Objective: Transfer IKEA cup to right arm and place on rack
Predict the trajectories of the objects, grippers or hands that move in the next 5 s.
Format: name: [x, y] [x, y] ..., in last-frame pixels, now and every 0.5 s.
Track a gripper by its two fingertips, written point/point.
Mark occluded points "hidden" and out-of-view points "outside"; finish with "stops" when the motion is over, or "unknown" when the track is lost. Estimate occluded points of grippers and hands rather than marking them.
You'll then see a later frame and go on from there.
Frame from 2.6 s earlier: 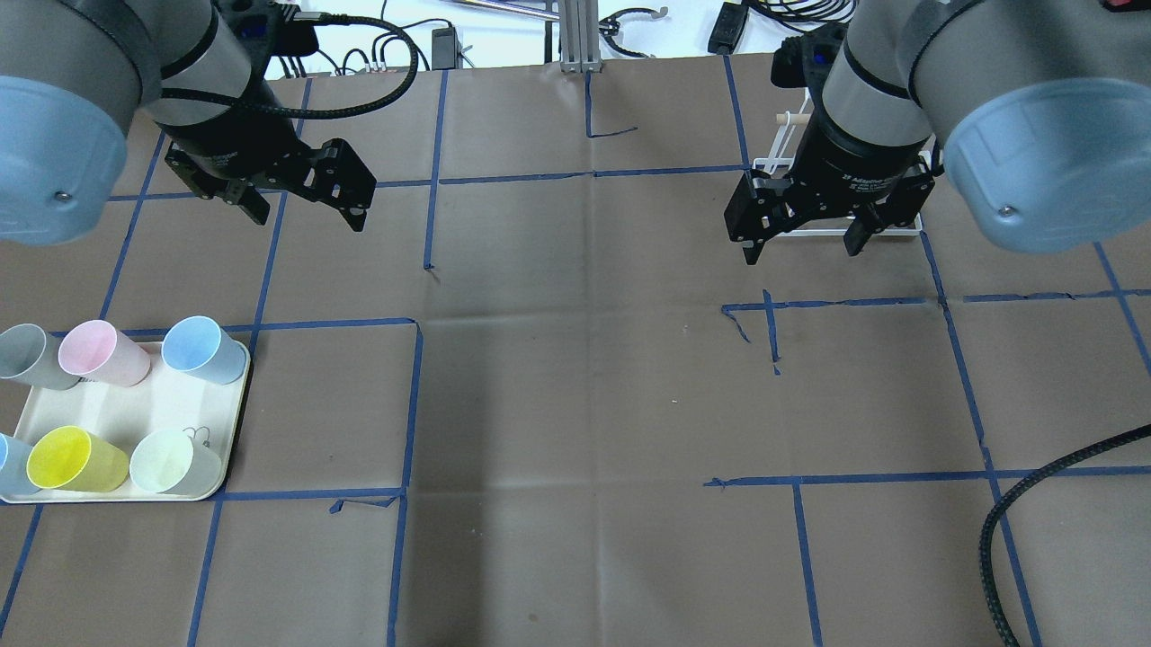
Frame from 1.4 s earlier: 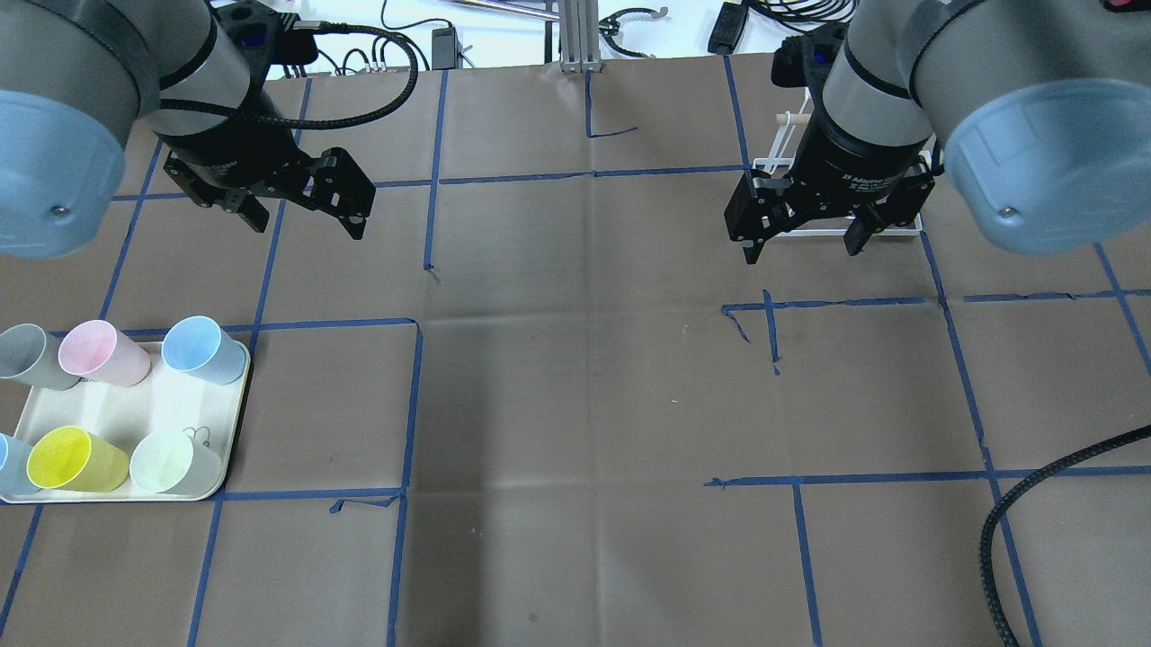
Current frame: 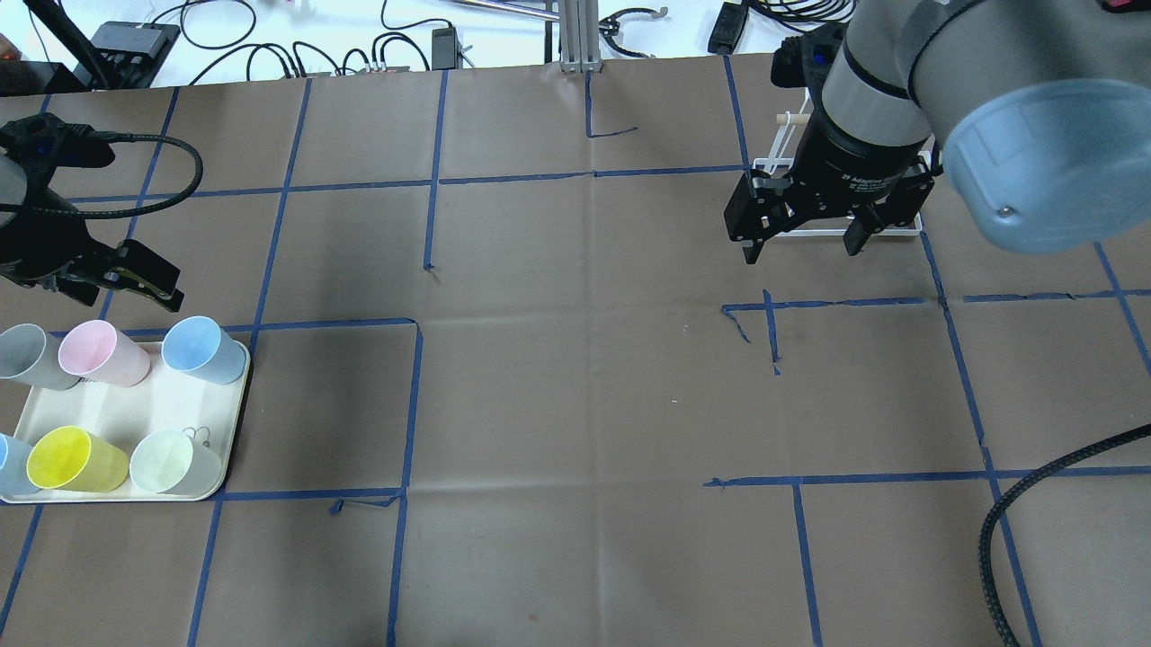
light blue cup: [203, 350] [203, 350] [203, 350] [203, 350] [203, 351] [199, 354] [171, 356] [170, 305] [178, 237] [242, 157] [330, 77]
robot's left gripper: [98, 298]/[178, 303] [120, 307]/[193, 311] [164, 333]/[230, 336] [182, 347]/[246, 350] [189, 348]/[251, 351] [193, 347]/[239, 350] [189, 355]/[191, 355] [166, 323]/[168, 323] [174, 236]/[176, 236] [248, 149]/[249, 149] [330, 68]/[331, 69]
robot's right gripper: [750, 257]/[842, 250] [750, 258]/[841, 252] [749, 258]/[840, 252] [749, 258]/[839, 252] [749, 257]/[839, 251] [750, 257]/[840, 251] [749, 258]/[839, 252] [749, 256]/[839, 250] [748, 210]/[839, 204] [706, 101]/[792, 120] [662, 63]/[717, 129]

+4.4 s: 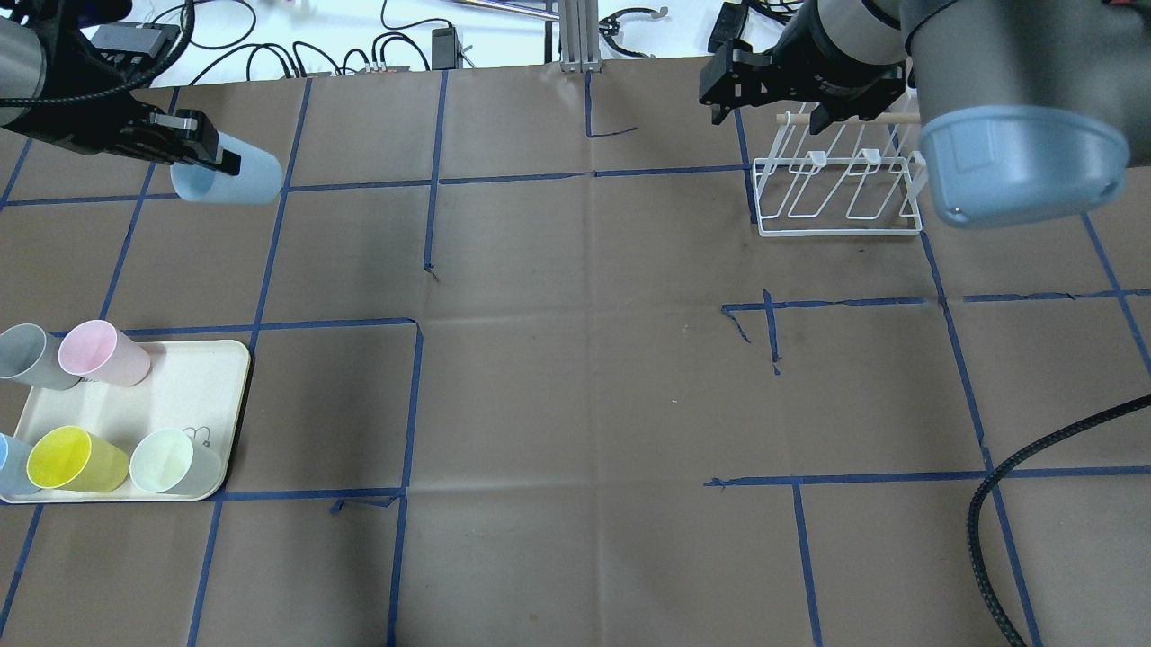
light blue cup: [227, 171] [315, 91] [388, 75] [450, 106] [486, 115] [518, 121] [549, 128] [560, 132] stops
robot's left gripper: [235, 166]/[237, 166] [314, 76]/[316, 76] [401, 84]/[402, 84] [450, 128]/[451, 128] [505, 141]/[506, 142] [531, 148]/[532, 149] [545, 152]/[546, 153] [560, 158]/[561, 159] stops
robot's right gripper: [717, 116]/[805, 128] [667, 62]/[728, 122] [646, 96]/[667, 177] [642, 118]/[646, 194] [626, 136]/[631, 207] [604, 121]/[605, 197] [599, 83]/[596, 164] [585, 83]/[592, 159] [573, 78]/[581, 154] [567, 79]/[577, 155] [566, 84]/[574, 153]

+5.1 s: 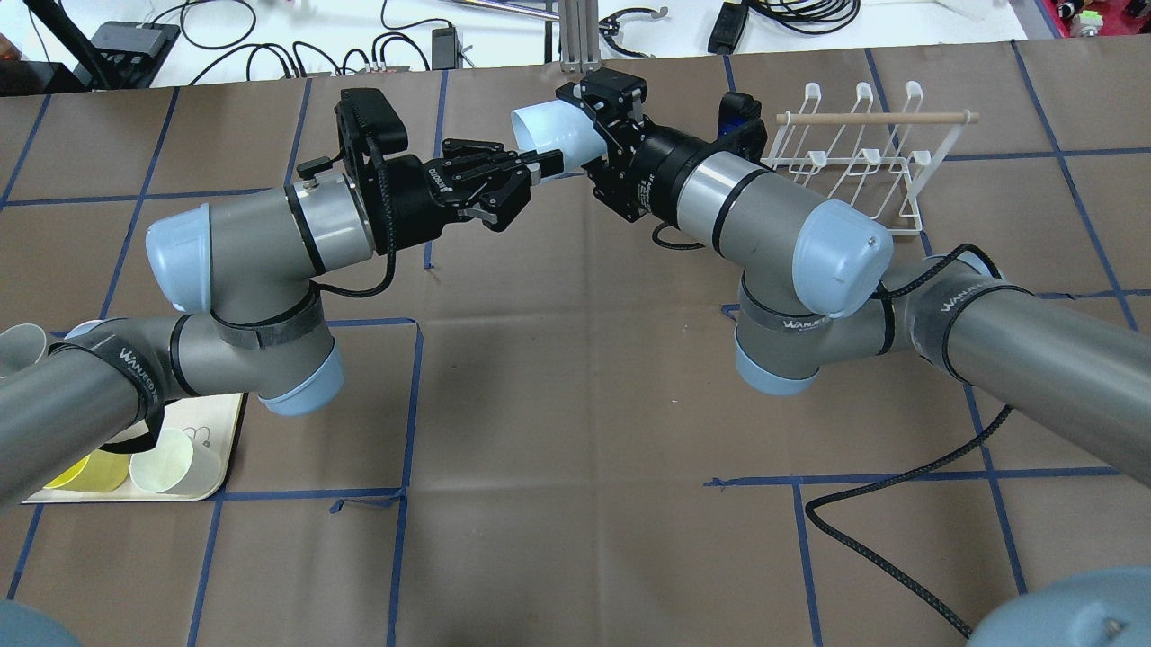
light blue cup: [561, 138] [559, 138] [559, 139] [586, 125] [648, 92] [709, 58] [764, 35] [805, 36] [845, 38] [827, 50] [813, 71]
robot's left gripper: [560, 156]/[561, 157] [558, 152]/[560, 154] [541, 139]/[560, 155] [508, 130]/[545, 160] [423, 126]/[453, 158] [368, 112]/[407, 125] [355, 122]/[407, 115] [360, 151]/[424, 137] [323, 212]/[400, 199] [259, 211]/[348, 205] [244, 218]/[335, 214]
robot's right gripper: [564, 88]/[572, 153] [560, 95]/[567, 150] [559, 95]/[566, 150] [555, 97]/[563, 151] [577, 72]/[583, 128] outside/[704, 49] outside/[805, 16] [831, 3]/[878, 11] [826, 9]/[873, 10] [806, 28]/[851, 27] [792, 48]/[836, 48]

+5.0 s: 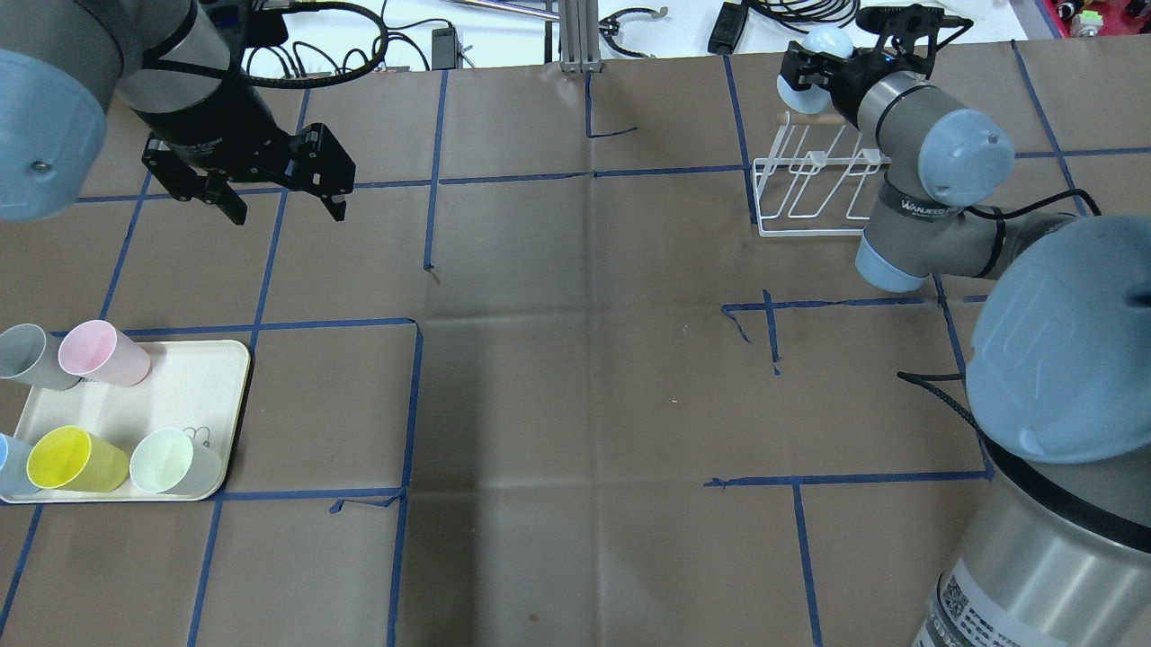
light blue cup: [813, 70] [806, 96] [802, 115] stops
pale greenish-white cup: [174, 464] [174, 464] [174, 464] [174, 464] [174, 464] [174, 464] [174, 464] [167, 462] [150, 458] [105, 419] [83, 289]
robot's left gripper: [246, 218]/[336, 214] [151, 285]/[238, 283] [74, 396]/[155, 395] [68, 431]/[146, 429] [119, 446]/[191, 442] [157, 466]/[226, 464] [159, 468]/[228, 467] [163, 472]/[212, 471] [176, 462]/[180, 462] [126, 420]/[128, 420] [94, 280]/[96, 280]
robot's right gripper: [793, 47]/[837, 47] [791, 54]/[834, 54] [785, 53]/[847, 52] [788, 42]/[851, 41] outside outside [683, 17]/[723, 77] [668, 40]/[688, 111] stops

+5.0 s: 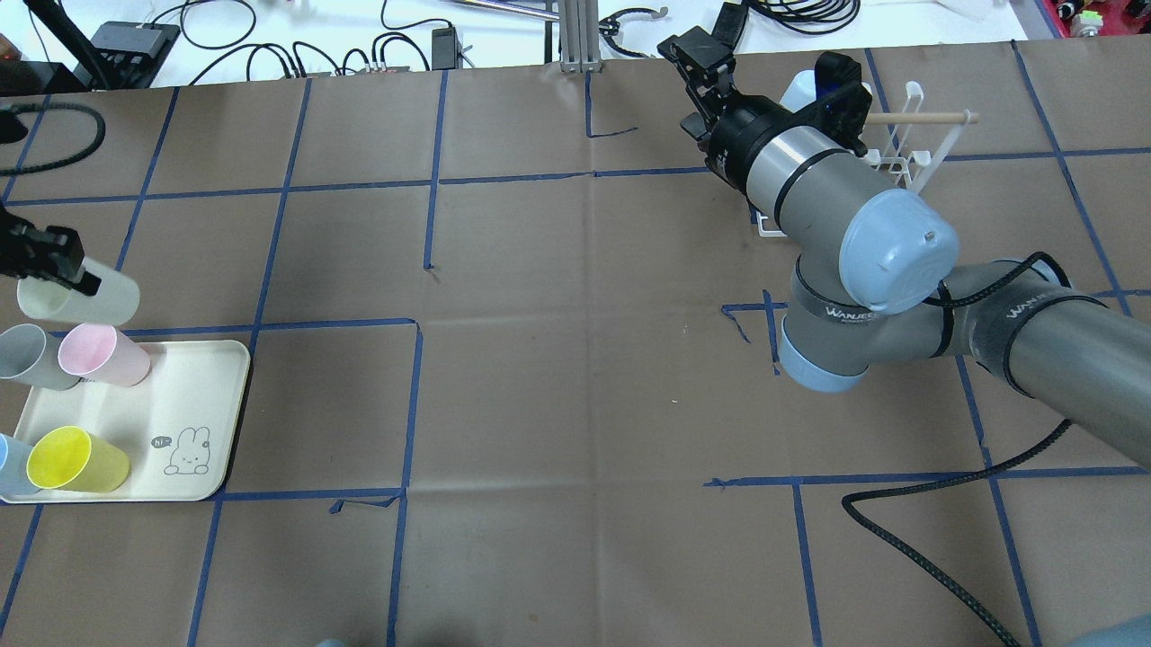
pale greenish-white cup: [79, 295] [172, 135] [278, 56] [364, 59] [428, 85] [499, 114] [544, 137] [564, 147] stops
robot's left gripper: [93, 287]/[94, 287] [174, 125]/[175, 125] [275, 48]/[276, 48] [356, 68]/[356, 69] [414, 109]/[415, 110] [491, 139]/[492, 141] [542, 174]/[543, 176] [557, 177]/[558, 178] stops
robot's right gripper: [668, 45]/[686, 116] [670, 42]/[688, 113] [671, 43]/[689, 114] [672, 44]/[689, 115] [671, 47]/[688, 118] [669, 49]/[678, 124] [642, 60]/[644, 138] [622, 86]/[622, 164] [625, 97]/[625, 173] [619, 82]/[619, 161] [605, 86]/[607, 164]

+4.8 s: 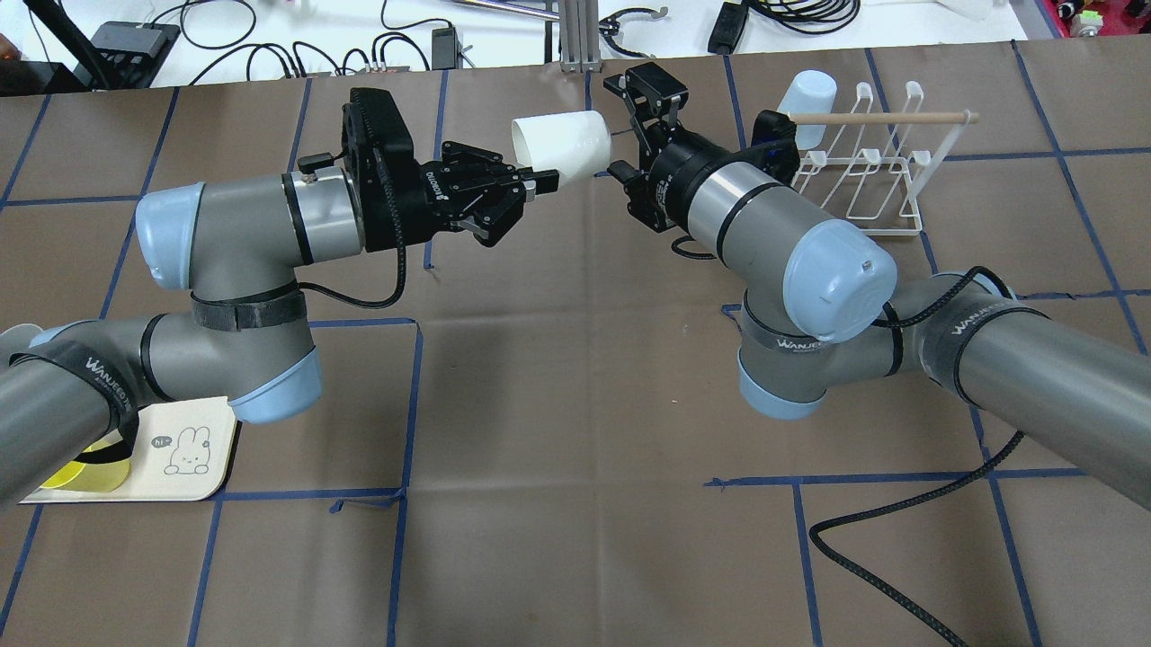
pale greenish-white cup: [561, 146] [561, 144] [558, 145] [558, 146] [558, 144] [559, 142] [560, 141] [561, 141] [563, 140] [633, 114] [727, 78]
robot's left gripper: [556, 176]/[557, 177] [556, 175]/[557, 176] [555, 173]/[556, 175] [556, 174]/[557, 175] [556, 173]/[557, 174] [555, 173]/[556, 174] [555, 172]/[556, 174] [546, 159]/[561, 180] [506, 140]/[539, 175] [403, 122]/[433, 158] [357, 85]/[399, 106]
robot's right gripper: [612, 83]/[613, 161] [593, 89]/[596, 167] [566, 87]/[570, 165] [560, 86]/[564, 165] [559, 88]/[563, 167] [558, 90]/[562, 163] [554, 98]/[558, 153] [552, 99]/[558, 153] [555, 97]/[560, 151] [596, 73]/[598, 128] [700, 32]/[715, 77]

